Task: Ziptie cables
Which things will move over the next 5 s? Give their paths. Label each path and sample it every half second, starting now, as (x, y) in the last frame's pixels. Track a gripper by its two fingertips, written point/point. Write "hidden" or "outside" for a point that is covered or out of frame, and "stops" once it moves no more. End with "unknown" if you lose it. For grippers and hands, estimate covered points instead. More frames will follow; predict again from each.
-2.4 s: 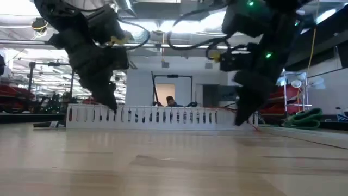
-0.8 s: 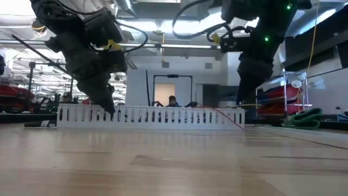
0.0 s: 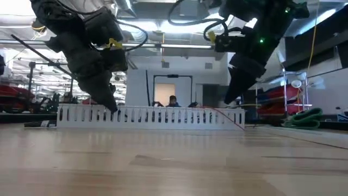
left gripper: (114, 113)/(117, 111) (114, 113)/(117, 111) (114, 113)/(117, 111) (114, 113)/(117, 111) (114, 112)/(118, 109) (116, 110)/(120, 107) (120, 107)/(126, 104) stops
right gripper: (227, 105)/(224, 102) (227, 105)/(224, 102) (228, 106)/(226, 103) (228, 106)/(226, 103) (224, 103)/(221, 100) (221, 100)/(218, 97) (218, 100)/(215, 97) (219, 115)/(216, 109) (219, 103)/(217, 100) (230, 95)/(228, 91) (235, 109)/(232, 106)

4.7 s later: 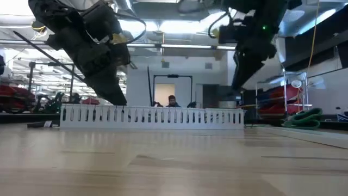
right gripper: (235, 91)/(232, 88) (237, 111)/(233, 107) (239, 113)/(236, 110) (236, 112)/(234, 109) (239, 113)/(237, 110) (239, 115)/(237, 112) (228, 113)/(226, 110) (225, 100)/(222, 96) (247, 92)/(242, 89) (276, 88)/(268, 84) (286, 90)/(266, 79)

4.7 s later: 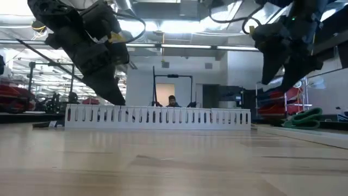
long white duct cover: (306, 136) (306, 136) (306, 136) (306, 136) (306, 136) (306, 136) (305, 136) (303, 134) (301, 134) (299, 133) (298, 133)
left gripper: (121, 108)/(125, 105) (120, 108)/(125, 105) (120, 108)/(125, 105) (121, 108)/(125, 105) (122, 108)/(126, 105) (122, 108)/(126, 105) (121, 108)/(126, 105) (121, 108)/(126, 105) (95, 100)/(98, 98) (94, 81)/(97, 78) (113, 60)/(117, 57)
right gripper: (282, 93)/(264, 84) (289, 89)/(267, 76) (297, 97)/(281, 86) (306, 108)/(286, 101) (315, 120)/(291, 115) (295, 123)/(273, 125) (299, 129)/(273, 134) (294, 128)/(273, 135) (289, 127)/(272, 135) (286, 127)/(270, 135) (285, 127)/(269, 135)

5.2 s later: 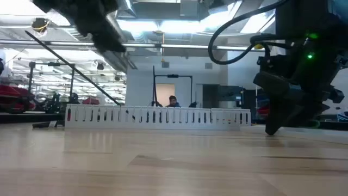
white slotted cable duct: (158, 118) (158, 118) (156, 117) (154, 117) (132, 117) (113, 117) stops
long white duct cover: (297, 133) (297, 133) (297, 133) (297, 132) (297, 131) (298, 128) (284, 111) (275, 102) (275, 106) stops
bundle of coloured cables: (152, 118) (152, 118) (151, 118) (150, 118) (128, 118) (112, 119) stops
black zip tie: (75, 70) (75, 70) (79, 69) (85, 68) (60, 76) (39, 69) stops
black zip tie: (155, 91) (155, 91) hidden hidden hidden (119, 91) stops
left gripper: (122, 53)/(126, 50) (166, 75)/(170, 71) (179, 100)/(182, 94) (170, 126)/(172, 120) (134, 121)/(137, 116) (146, 102)/(148, 98) (163, 97)/(166, 94) (177, 97)/(179, 93) (184, 103)/(186, 97) (188, 103)/(190, 94) (189, 102)/(192, 92)
right gripper: (284, 127)/(269, 135) (284, 127)/(270, 135) (284, 127)/(270, 135) (284, 126)/(270, 135) (284, 126)/(272, 135) (284, 125)/(277, 134) (256, 107)/(249, 106) (237, 98)/(230, 90) (233, 101)/(226, 94) stops

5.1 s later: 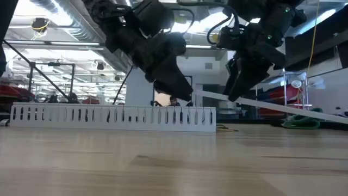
long white duct cover: (274, 107) (274, 107) (274, 107) (274, 107) (274, 107) (274, 107) (275, 107) (275, 108) (276, 112) (276, 116) (275, 117)
left gripper: (189, 102)/(192, 91) (184, 104)/(191, 96) (177, 108)/(186, 101) (180, 103)/(189, 97) (182, 98)/(190, 94) (179, 101)/(187, 96) (188, 106)/(192, 99) (203, 116)/(198, 110) (203, 119)/(199, 112) (202, 122)/(199, 115) (202, 124)/(200, 115)
right gripper: (232, 102)/(225, 94) (230, 101)/(224, 94) (229, 101)/(224, 94) (229, 101)/(224, 94) (229, 101)/(224, 94) (229, 101)/(224, 94) (231, 102)/(225, 94) (232, 103)/(226, 96) (234, 108)/(226, 101) (235, 113)/(226, 106) (234, 114)/(225, 107)

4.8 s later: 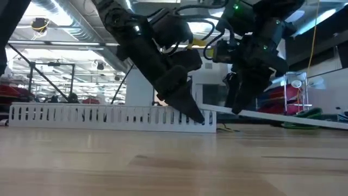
white slotted cable duct: (113, 118) (113, 118) (110, 118) (106, 118) (105, 118) (105, 118) (105, 118) (102, 117) stops
long white duct cover: (276, 117) (273, 117) (268, 116) (264, 112) stops
bundle of coloured cables: (112, 119) (113, 119) (110, 119) (107, 119) (106, 119) stops
black zip tie: (36, 70) (37, 70) (34, 70) (34, 70) (33, 71) (32, 72) (30, 74) stops
black zip tie: (119, 89) (119, 89) (117, 89) (114, 90) (112, 90) stops
left gripper: (202, 124)/(200, 115) (202, 124)/(200, 115) (204, 108)/(202, 104) (190, 108)/(193, 104) (179, 105)/(183, 102) (169, 101)/(173, 98) (160, 96)/(164, 94) (156, 95)/(160, 93) (160, 100)/(163, 97) (164, 111)/(167, 107) (165, 116)/(169, 112)
right gripper: (235, 114)/(226, 107) (232, 114)/(224, 107) (223, 113)/(218, 106) (217, 111)/(211, 105) (214, 111)/(208, 105) stops

